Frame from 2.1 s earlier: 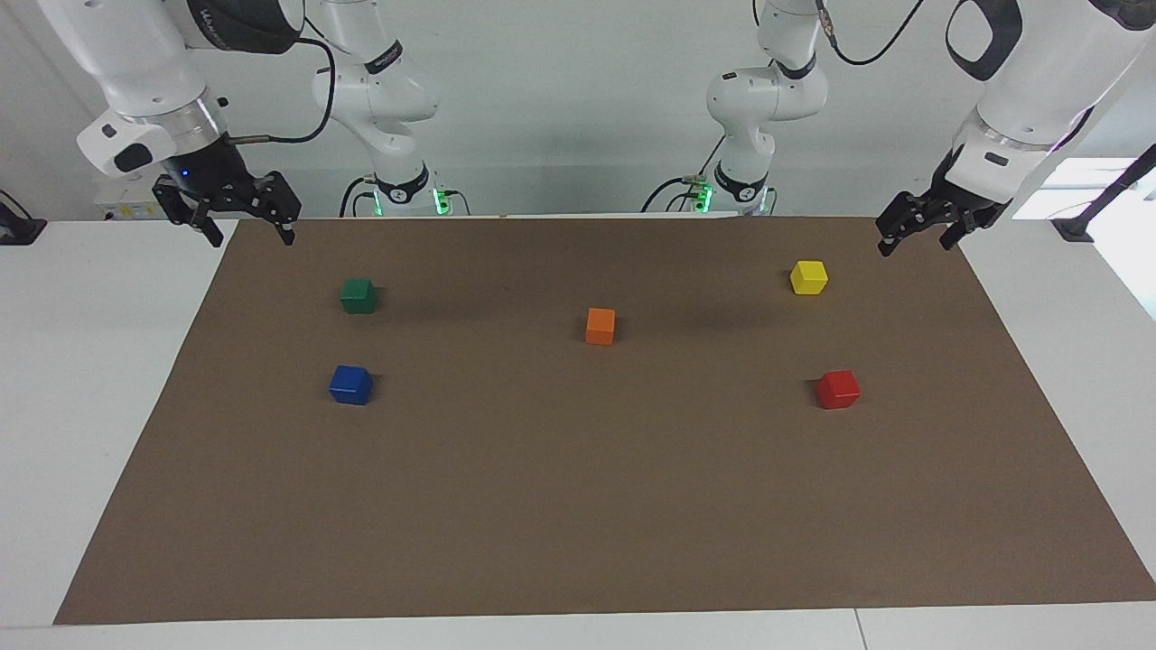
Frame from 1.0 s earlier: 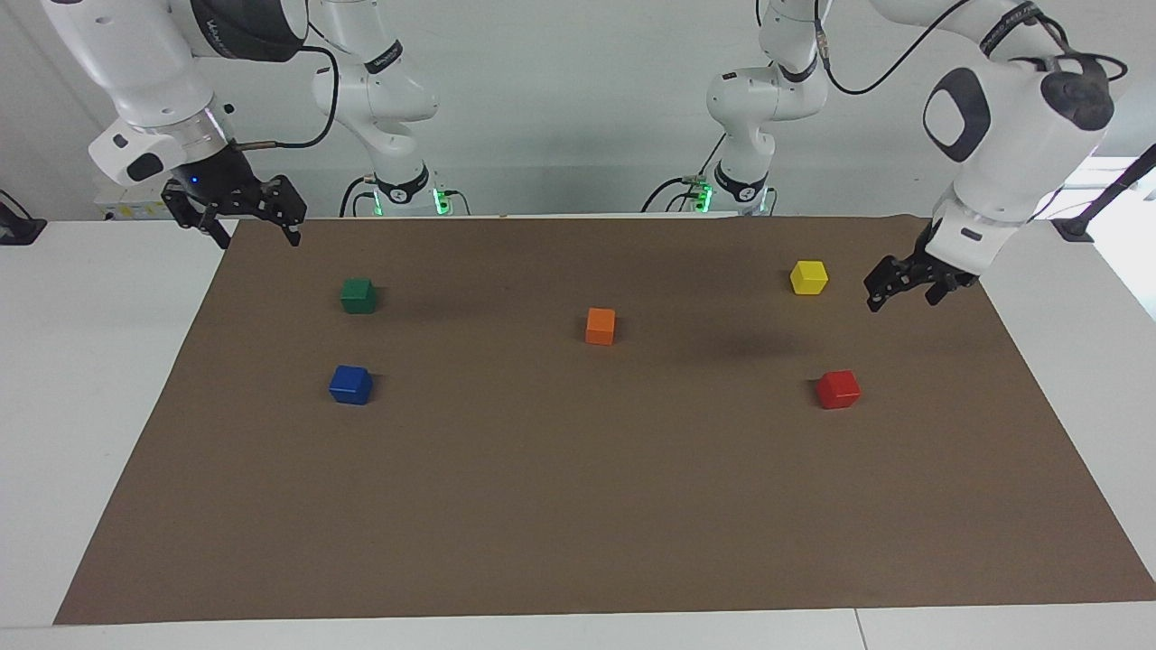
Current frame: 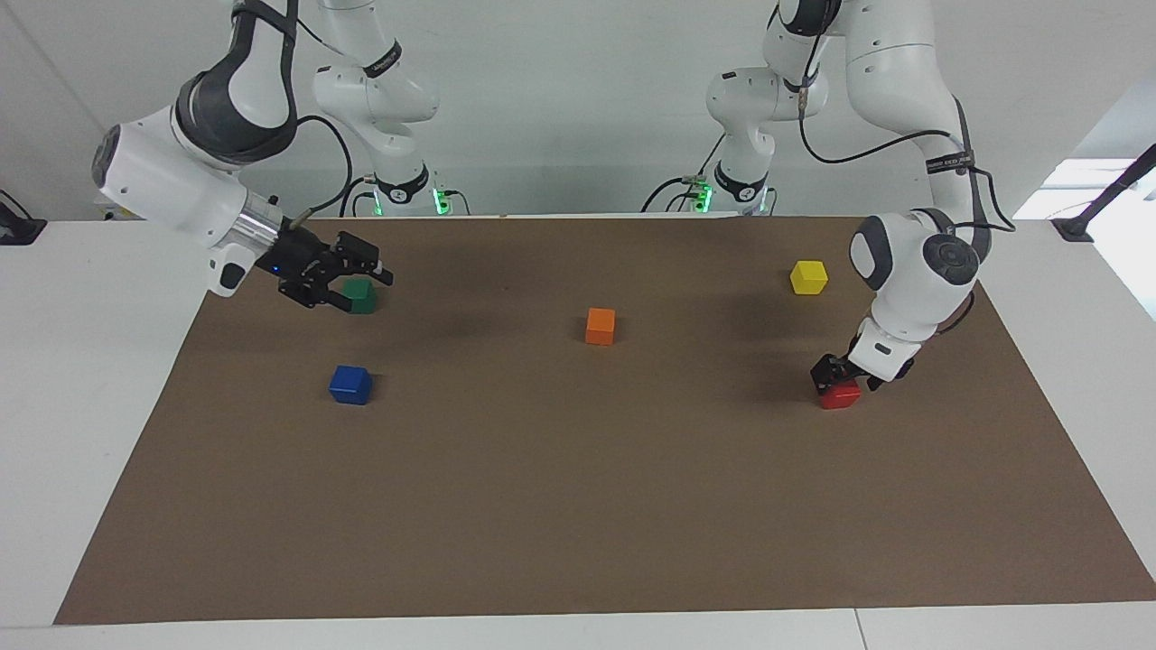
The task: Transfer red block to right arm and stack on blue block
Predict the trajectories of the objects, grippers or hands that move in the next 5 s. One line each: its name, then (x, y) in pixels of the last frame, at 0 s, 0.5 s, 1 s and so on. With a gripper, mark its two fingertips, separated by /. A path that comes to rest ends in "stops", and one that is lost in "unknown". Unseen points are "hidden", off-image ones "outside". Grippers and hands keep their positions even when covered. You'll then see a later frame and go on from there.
red block: (836, 390) (836, 390) (831, 370) (760, 268) (640, 223) (613, 225) (609, 224) (600, 220) stops
robot's left gripper: (826, 390)/(873, 385) (818, 398)/(864, 393) (819, 384)/(841, 373) (746, 280)/(761, 260) (616, 225)/(623, 202) (614, 253)/(609, 228) (610, 242)/(601, 221) stops
robot's right gripper: (349, 303)/(388, 279) (406, 324)/(425, 291) (477, 317)/(485, 281) (531, 304)/(524, 269) (575, 259)/(549, 225) (587, 250)/(550, 220) (599, 257)/(558, 225) (627, 262)/(588, 229) (629, 258)/(588, 228) (637, 242)/(595, 213) (631, 224)/(604, 206)

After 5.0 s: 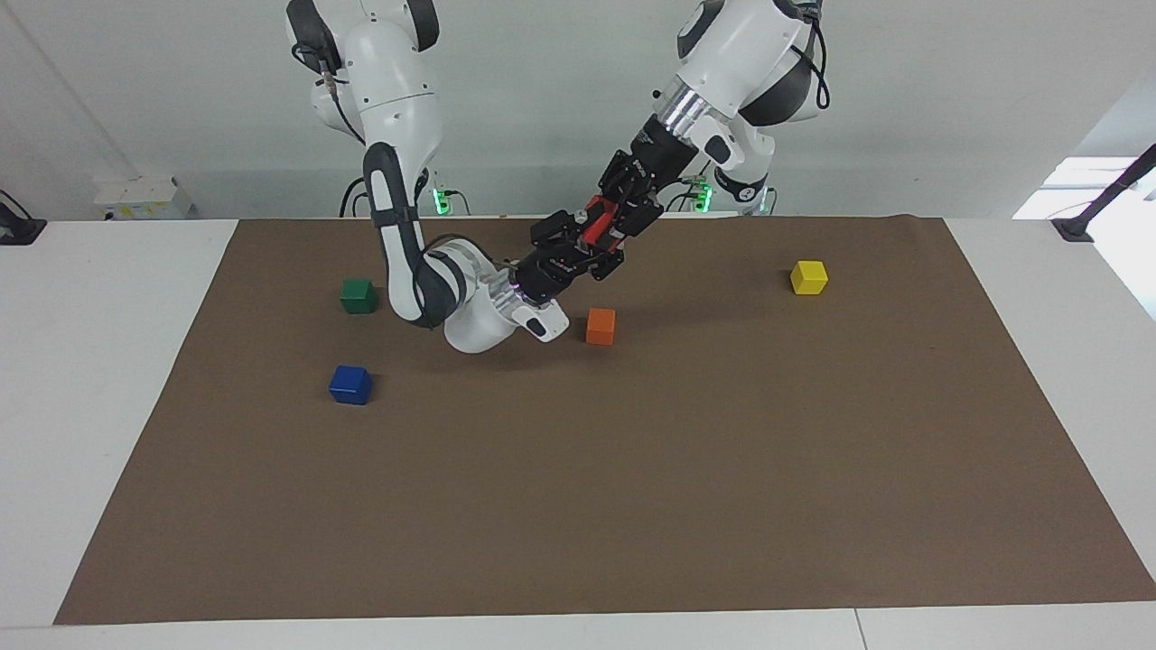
red block: (598, 222) (594, 224) (582, 244) (540, 253) (471, 263) (397, 290) (342, 326) (329, 358) (331, 371) stops
robot's left gripper: (602, 244)/(593, 224) (597, 245)/(587, 223) (672, 241)/(649, 201) (848, 267)/(811, 231) (935, 289)/(911, 258) (938, 314)/(953, 285) (926, 311)/(974, 293) (865, 311)/(919, 302) (871, 319)/(929, 314) (864, 319)/(922, 314) (864, 291)/(921, 286)
robot's right gripper: (630, 224)/(604, 206) (622, 227)/(596, 209) (610, 240)/(585, 221) (583, 264)/(573, 238) (485, 269)/(493, 244) (402, 303)/(424, 287) (332, 339)/(365, 334) (316, 374)/(349, 374) (323, 386)/(355, 388) stops

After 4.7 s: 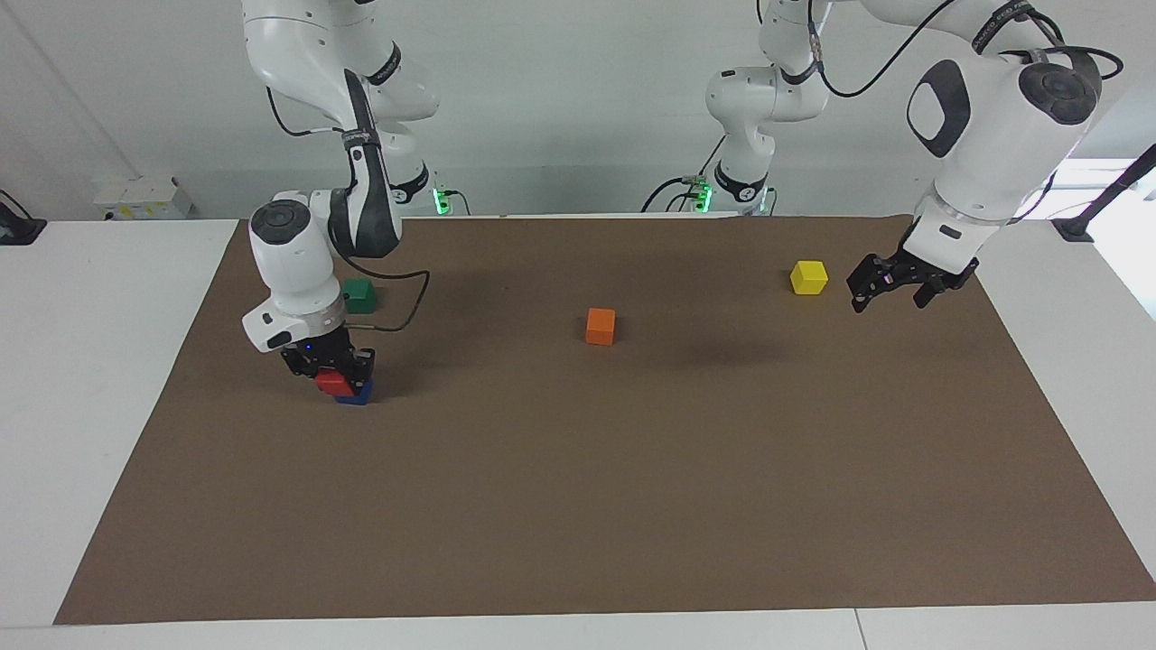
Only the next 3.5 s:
robot's left gripper: (860, 309)/(917, 304) (865, 288)/(923, 283) stops
robot's right gripper: (324, 388)/(355, 392) (318, 382)/(368, 389) (299, 365)/(353, 373) (278, 340)/(338, 346) (247, 285)/(314, 284) (212, 247)/(280, 248) (217, 228)/(284, 229) (217, 224)/(284, 226)

